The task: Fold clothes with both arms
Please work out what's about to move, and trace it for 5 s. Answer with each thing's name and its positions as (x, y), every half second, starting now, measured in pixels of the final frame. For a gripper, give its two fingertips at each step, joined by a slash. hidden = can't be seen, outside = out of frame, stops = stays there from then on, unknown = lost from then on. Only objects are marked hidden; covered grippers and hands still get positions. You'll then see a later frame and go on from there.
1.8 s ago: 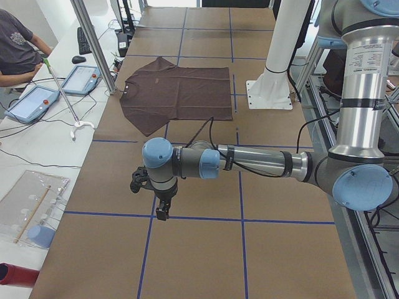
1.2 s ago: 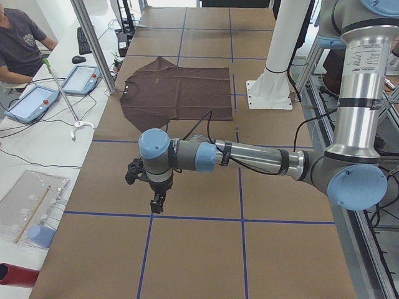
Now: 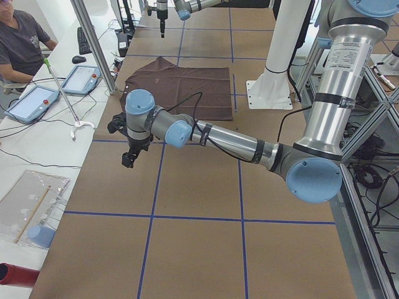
robot's left gripper: (131, 166)/(145, 151) (130, 164)/(144, 149) (130, 164)/(144, 149) (130, 164)/(144, 149) (130, 164)/(144, 149) (130, 164)/(144, 149) (130, 164)/(144, 149) (130, 164)/(144, 148) (130, 164)/(144, 148) (130, 162)/(144, 147) (131, 150)/(143, 135)
robot's right gripper: (164, 37)/(164, 33) (162, 53)/(162, 47) (161, 59)/(161, 53) (160, 60)/(160, 54) (160, 61)/(159, 56) (159, 59)/(159, 59) (155, 59)/(155, 59) (151, 67)/(151, 67) (151, 75)/(151, 75) (151, 77)/(150, 76) (157, 75)/(157, 69)

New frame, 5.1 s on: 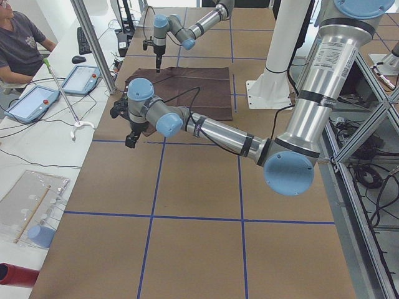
robot's left gripper: (132, 147)/(144, 132) (138, 127)/(143, 113) (137, 129)/(140, 116) (141, 134)/(144, 122) (143, 139)/(145, 127) (144, 140)/(146, 128) (144, 138)/(146, 129) (144, 136)/(145, 131) (145, 131)/(145, 131) (143, 113)/(143, 112) (147, 94)/(147, 93)
robot's right gripper: (158, 73)/(159, 66) (170, 56)/(172, 49) (178, 49)/(180, 43) stops

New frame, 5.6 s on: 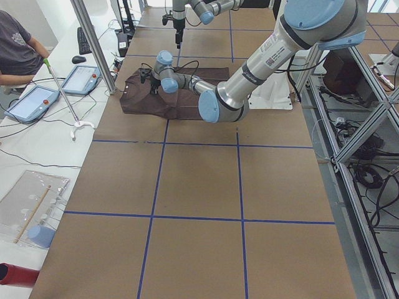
robot's left gripper: (152, 93)/(152, 93) (155, 94)/(154, 84) (168, 99)/(169, 86) (177, 98)/(179, 85) (177, 96)/(180, 83) (177, 96)/(180, 83) (177, 96)/(179, 83) (176, 97)/(179, 84) (180, 99)/(182, 86) (210, 109)/(206, 96) (227, 118)/(220, 107)
robot's right gripper: (179, 49)/(181, 43) (180, 49)/(182, 43) (192, 52)/(194, 46) (213, 62)/(215, 56) (222, 69)/(224, 63) (225, 71)/(227, 65) (226, 71)/(228, 67) (227, 70)/(228, 69) (227, 68)/(227, 68) (225, 65)/(225, 64) (223, 63)/(223, 63)

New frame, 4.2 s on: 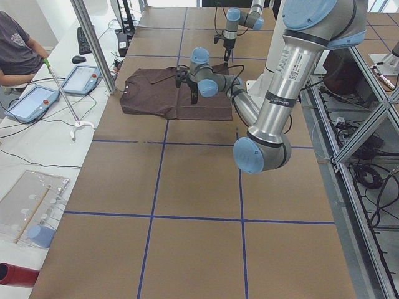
dark brown T-shirt: (178, 92) (178, 92) (178, 92) (178, 92) (178, 92) (178, 92) (178, 92) (178, 92) (179, 91) (184, 91) (192, 92)
robot's left gripper: (192, 104)/(192, 90) (222, 113)/(216, 101) (227, 120)/(221, 110) (229, 122)/(223, 112) (232, 124)/(225, 114) (232, 124)/(227, 115) (232, 123)/(228, 116) (231, 119)/(230, 118) (231, 114)/(231, 114) (236, 104)/(236, 104) (258, 91)/(258, 91)
robot's right gripper: (226, 66)/(226, 66) (224, 63)/(224, 63) (222, 63)/(223, 63) (222, 63)/(222, 63) (222, 63)/(222, 63) (222, 63)/(222, 63) (222, 63)/(222, 63) (222, 63)/(222, 63) (222, 62)/(223, 62) (229, 55)/(230, 55) (244, 52)/(244, 52)

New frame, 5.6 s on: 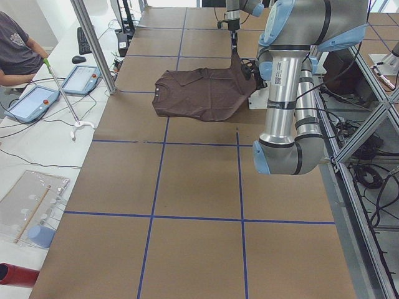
dark brown T-shirt: (203, 93) (196, 93) (192, 92) (189, 92) (186, 93) (184, 93) stops
robot's left gripper: (258, 90)/(258, 89) (229, 93)/(229, 93) (205, 97)/(205, 97) (179, 103)/(179, 103) (171, 110)/(171, 110) (167, 110)/(167, 110) (161, 110)/(161, 110) (159, 110)/(159, 110) (159, 110)/(158, 106) (160, 111)/(158, 99) (160, 107)/(159, 95)
robot's right gripper: (236, 52)/(236, 52) (213, 51)/(213, 51) (191, 53)/(191, 53) (177, 54)/(178, 54) (174, 57)/(174, 57) (169, 59)/(170, 59) (165, 59)/(165, 59) (163, 59)/(164, 59) (162, 60)/(165, 59) (165, 61)/(172, 57) (189, 65)/(193, 60)

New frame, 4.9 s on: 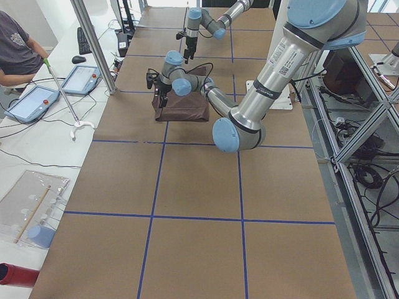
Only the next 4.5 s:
dark brown T-shirt: (181, 94) (181, 94) (182, 94) (185, 95) (204, 88) (210, 87) stops
robot's left gripper: (160, 108)/(159, 96) (161, 107)/(159, 95) (161, 107)/(159, 95) (161, 108)/(159, 96) (160, 109)/(159, 97) (163, 108)/(161, 96) (193, 110)/(188, 97) (214, 114)/(206, 104) (214, 116)/(207, 107) (212, 116)/(209, 112)
robot's right gripper: (186, 64)/(191, 60) (197, 69)/(202, 64) (200, 69)/(202, 67) (209, 70)/(209, 70) (237, 69)/(237, 69) (248, 68)/(248, 66) (232, 64)/(234, 61) (222, 61)/(225, 59) stops

